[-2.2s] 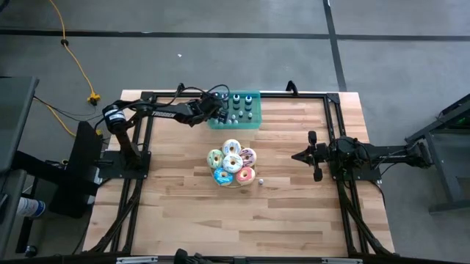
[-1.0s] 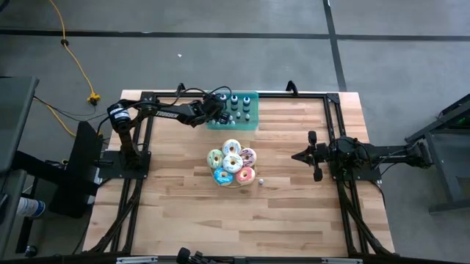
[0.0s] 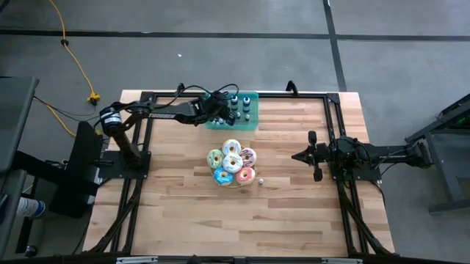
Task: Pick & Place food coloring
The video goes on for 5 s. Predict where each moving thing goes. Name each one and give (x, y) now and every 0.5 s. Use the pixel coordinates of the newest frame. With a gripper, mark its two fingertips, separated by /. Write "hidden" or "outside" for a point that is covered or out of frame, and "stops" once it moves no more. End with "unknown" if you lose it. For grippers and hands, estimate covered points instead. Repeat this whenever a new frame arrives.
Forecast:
robot's left gripper: (225, 105)/(229, 107) (238, 116)/(240, 120) (250, 132)/(250, 137) (258, 153)/(256, 163) (264, 168)/(258, 179) (265, 176)/(259, 186) (264, 177)/(259, 188) (264, 177)/(260, 188) stops

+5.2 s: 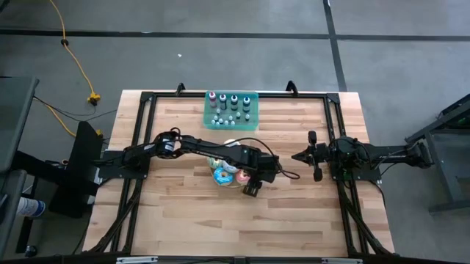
robot's left gripper: (264, 176)/(261, 184) (264, 177)/(261, 185) (264, 178)/(261, 186) (263, 178)/(262, 183) (262, 180)/(262, 181) (266, 167)/(265, 169) (259, 139)/(260, 140) (248, 118)/(249, 119) (243, 117)/(244, 118) stops

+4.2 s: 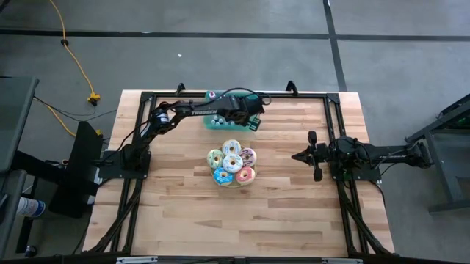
robot's left gripper: (241, 117)/(243, 118) (241, 118)/(242, 119) (242, 120)/(244, 121) (240, 119)/(245, 122) (240, 118)/(246, 121) (247, 107)/(253, 111) (259, 113)/(262, 120) (257, 144)/(257, 144) (229, 164)/(229, 164) (194, 154)/(194, 154) (185, 160)/(185, 160)

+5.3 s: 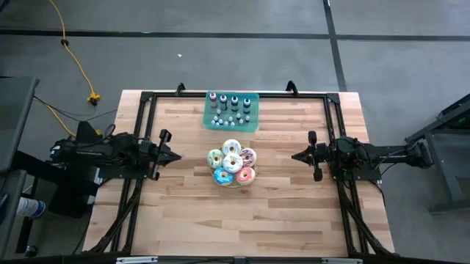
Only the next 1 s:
robot's left gripper: (183, 159)/(183, 159) (186, 146)/(186, 146) (187, 149)/(187, 149)

